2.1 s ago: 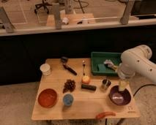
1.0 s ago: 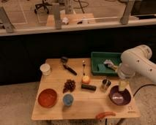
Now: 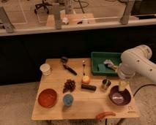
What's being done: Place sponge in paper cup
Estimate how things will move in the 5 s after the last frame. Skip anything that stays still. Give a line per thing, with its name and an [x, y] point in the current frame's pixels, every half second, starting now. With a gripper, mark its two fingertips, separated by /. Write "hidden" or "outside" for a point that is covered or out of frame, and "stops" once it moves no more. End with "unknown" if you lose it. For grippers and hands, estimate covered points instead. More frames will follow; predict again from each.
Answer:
robot's right gripper: [120, 90]/[116, 73] [120, 90]/[116, 73] [119, 85]/[113, 69] [118, 85]/[113, 69] [117, 80]/[109, 65] [114, 71]/[103, 60] [114, 70]/[103, 60] [111, 67]/[99, 58] [108, 67]/[95, 62] [107, 68]/[93, 64] [107, 70]/[94, 66]

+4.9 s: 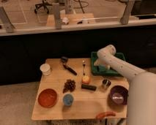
teal sponge: [102, 68] [102, 68] [102, 68] [101, 68] [101, 69] [102, 65] [103, 61] [98, 61] [88, 62] [87, 62] [75, 60]
robot's right gripper: [108, 70]/[94, 66] [108, 71]/[94, 68] [107, 72]/[94, 69] [105, 73]/[95, 70] [100, 72]/[98, 71] [101, 68]/[100, 67] [103, 62]/[103, 61] [98, 63]/[97, 63] [88, 65]/[87, 65] [87, 65]/[86, 65] [82, 64]/[81, 64]

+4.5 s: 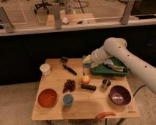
teal sponge: [87, 62] [75, 60] [63, 59] [53, 59] [51, 61] [51, 61] [44, 60] [38, 61] [40, 64] [41, 65] [42, 65]
robot's right gripper: [87, 65]/[86, 65] [82, 64]/[81, 64] [66, 62]/[65, 62] [56, 63]/[55, 63] [54, 65]/[53, 66] [54, 65]/[53, 65] [47, 62]/[46, 63] [41, 64]/[41, 65] [42, 67]/[41, 68] [43, 68]/[43, 69] [44, 68]/[43, 69]

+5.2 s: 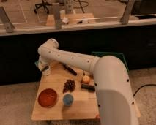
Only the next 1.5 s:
robot's right gripper: [44, 68]/[43, 69] [45, 68]/[44, 69] [48, 67]/[41, 71] [52, 65]/[38, 72]

